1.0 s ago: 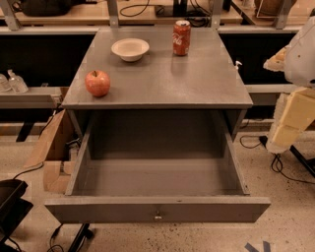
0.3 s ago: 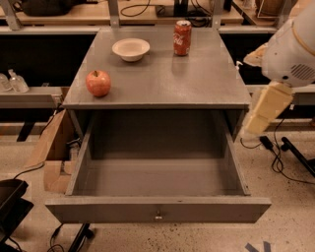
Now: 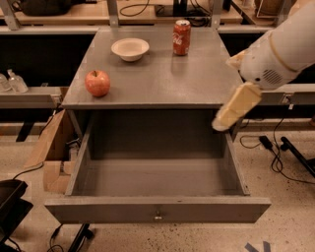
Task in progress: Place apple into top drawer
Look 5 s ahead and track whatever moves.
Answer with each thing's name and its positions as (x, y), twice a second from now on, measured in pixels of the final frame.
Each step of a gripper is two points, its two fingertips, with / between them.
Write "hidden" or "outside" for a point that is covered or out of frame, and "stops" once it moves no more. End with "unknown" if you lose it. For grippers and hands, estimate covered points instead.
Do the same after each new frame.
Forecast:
red apple: (97, 83) (97, 83) (97, 83) (97, 83) (97, 83) (97, 83) (97, 83) (95, 84) (90, 85) (91, 83) (96, 79)
gripper with yellow fingers: (217, 127)/(228, 62) (184, 116)/(207, 63) (162, 105)/(195, 61) (156, 103)/(188, 57) (134, 101)/(159, 55) (109, 98)/(131, 55) (93, 98)/(112, 56) (84, 101)/(101, 66) (78, 96)/(91, 74) (81, 95)/(93, 73) (88, 94)/(100, 69)

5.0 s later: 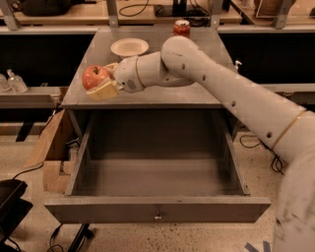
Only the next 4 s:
red apple: (96, 79) (116, 92) (127, 102) (131, 115) (126, 136) (121, 156) (123, 168) stops
gripper with yellow fingers: (88, 94)/(100, 69) (110, 111)/(118, 79) (123, 124)/(128, 88) (128, 136)/(132, 100) (123, 155)/(127, 123) (117, 173)/(122, 145) (119, 184)/(124, 158) stops

